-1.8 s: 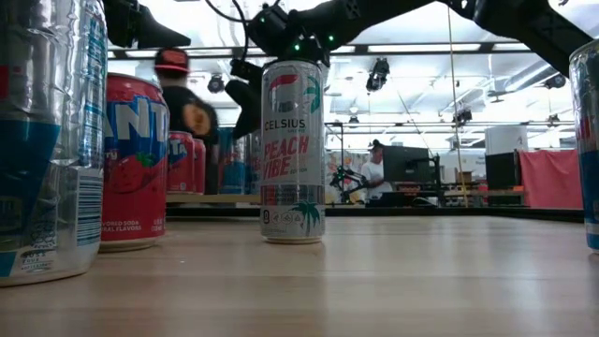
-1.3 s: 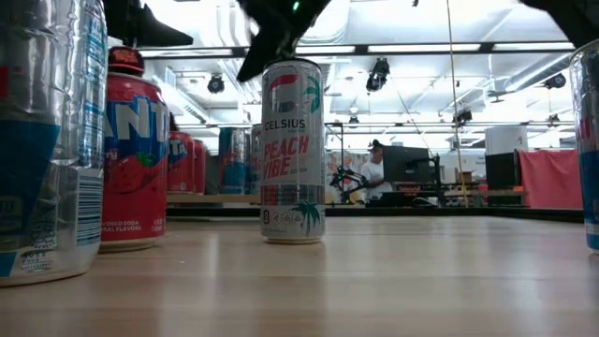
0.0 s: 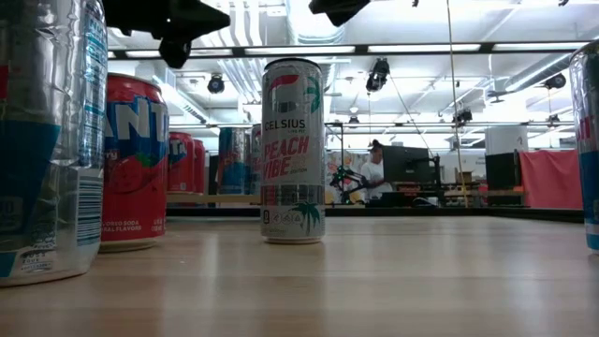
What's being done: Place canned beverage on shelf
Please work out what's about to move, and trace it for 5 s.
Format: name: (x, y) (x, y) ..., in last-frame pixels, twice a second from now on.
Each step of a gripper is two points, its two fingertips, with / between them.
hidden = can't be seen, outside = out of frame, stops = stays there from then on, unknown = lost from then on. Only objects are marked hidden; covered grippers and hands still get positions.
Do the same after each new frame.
white Celsius Peach Vibe can: (293, 151) (293, 151) (293, 150) (296, 149) (303, 150) (303, 150) (297, 137) (283, 106) (262, 92) (240, 83) (240, 108)
robot's left gripper: (229, 21)/(229, 21) (231, 25)/(231, 25) (230, 23)/(230, 23) (229, 20)/(229, 20) (229, 22)/(229, 22) (229, 21)/(229, 21) (229, 21)/(229, 21) (227, 12)/(227, 12) (214, 1)/(214, 1) (206, 7)/(206, 7) (201, 19)/(201, 19)
robot's right gripper: (314, 10)/(314, 11) (299, 37)/(294, 44) (302, 50)/(296, 80) (300, 67)/(295, 101) (295, 45)/(291, 81) (312, 46)/(308, 86) (304, 123)/(300, 137) (287, 90)/(286, 102) (250, 12)/(254, 27) (238, 64)/(244, 72) (242, 95)/(248, 101)

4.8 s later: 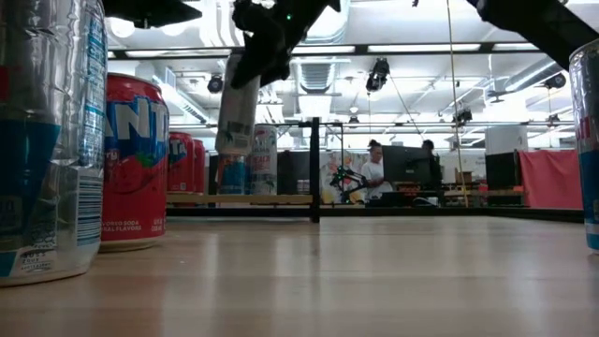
white Celsius Peach Vibe can: (239, 103) (242, 115) (245, 127) (249, 140) (257, 150) (258, 151) stops
robot's left gripper: (202, 15)/(202, 15) (201, 20)/(201, 20) (201, 21)/(201, 21) (201, 22)/(201, 22) (201, 22)/(201, 22) (199, 28)/(199, 28) stops
robot's right gripper: (237, 86)/(243, 93) (244, 103)/(251, 108) (242, 108)/(250, 113) (242, 121)/(251, 126) (252, 135)/(260, 139) (247, 127)/(259, 131) (250, 89)/(262, 96) (248, 96)/(254, 102) (268, 118)/(268, 118) (278, 121)/(278, 121) (271, 120)/(271, 120)

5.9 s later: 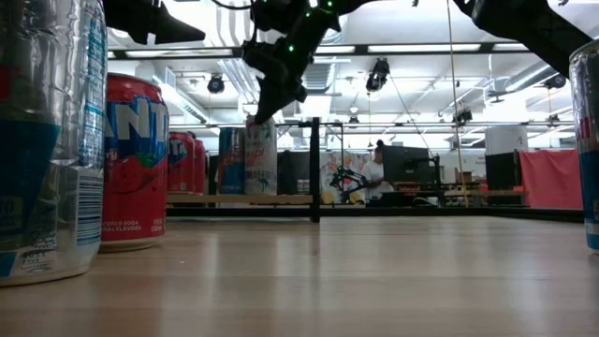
robot's right gripper: (259, 124)/(259, 124) (259, 135)/(259, 135) (264, 136)/(264, 136) (262, 126)/(262, 126) (264, 136)/(264, 136) (252, 95)/(252, 95) (298, 34)/(298, 34) (386, 40)/(387, 40) (489, 58)/(489, 59) outside outside

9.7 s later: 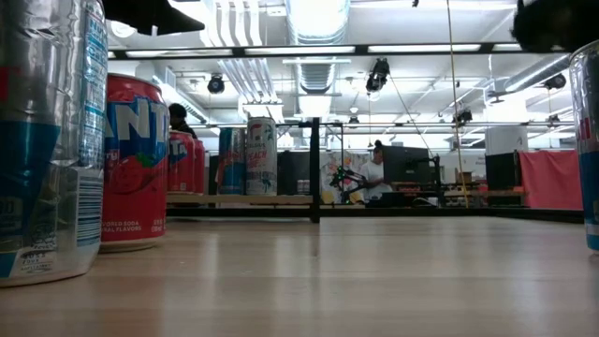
red soda can: hidden hidden hidden hidden hidden hidden hidden (585, 153) (470, 134) (412, 153) (386, 163)
robot's left gripper: (203, 25)/(203, 25) (203, 25)/(203, 25) (204, 16)/(204, 16) (204, 13)/(204, 13) (204, 12)/(204, 12) (204, 12)/(204, 12) (204, 12)/(204, 12) (204, 12)/(204, 12) (215, 22)/(215, 22) (214, 21)/(214, 21) (208, 34)/(208, 34)
robot's right gripper: outside outside outside outside outside outside outside outside/(588, 125) (472, 116)/(476, 122) (413, 134)/(416, 142) (371, 150)/(390, 154)

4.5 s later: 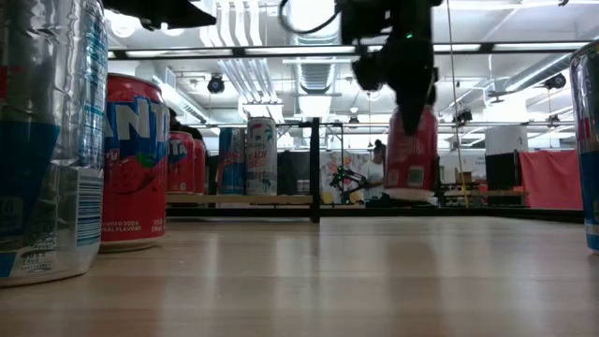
red soda can: (412, 153) (386, 163) (376, 175) (375, 180) (373, 180) (372, 181) (369, 181) (366, 181) (361, 180) (349, 180) (344, 180)
robot's left gripper: (214, 21)/(214, 21) (208, 34)/(208, 34) (200, 42)/(200, 42) stops
robot's right gripper: (413, 134)/(416, 142) (371, 150)/(390, 154) (367, 165)/(391, 165) (359, 166)/(389, 167) (351, 125)/(383, 133) (391, 133)/(410, 135) (402, 145)/(404, 146) (388, 144)/(388, 144) (394, 155)/(394, 155) (384, 148)/(384, 148) (358, 104)/(358, 104)

